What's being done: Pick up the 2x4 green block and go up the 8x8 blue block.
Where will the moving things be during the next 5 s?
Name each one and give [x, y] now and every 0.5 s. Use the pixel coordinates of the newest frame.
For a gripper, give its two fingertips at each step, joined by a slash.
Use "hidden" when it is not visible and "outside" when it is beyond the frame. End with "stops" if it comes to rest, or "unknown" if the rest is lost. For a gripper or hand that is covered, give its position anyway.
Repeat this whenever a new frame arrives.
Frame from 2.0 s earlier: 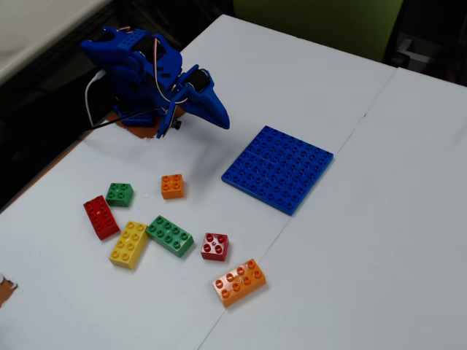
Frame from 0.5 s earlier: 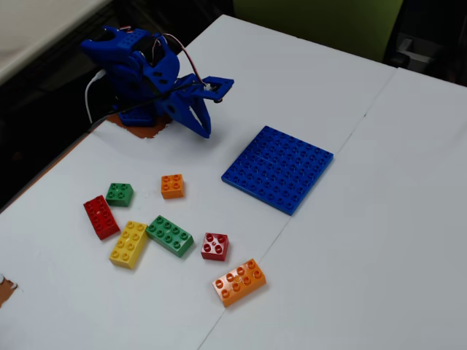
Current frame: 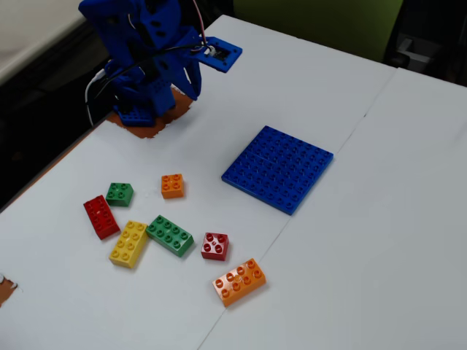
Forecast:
green 2x4 block: [170, 236] [170, 236] [170, 236] [170, 236] [170, 233] [171, 221] [189, 135] [261, 47] [302, 78] [287, 107] [278, 121]
gripper: [195, 100]/[196, 99] [180, 151]/[189, 141] [160, 207]/[184, 184] [154, 243]/[181, 220] [158, 251]/[184, 228] [164, 245]/[178, 234] [178, 148]/[191, 137] [251, 65]/[264, 53] [304, 93]/[316, 79] [281, 124]/[293, 112] [271, 133]/[283, 122]

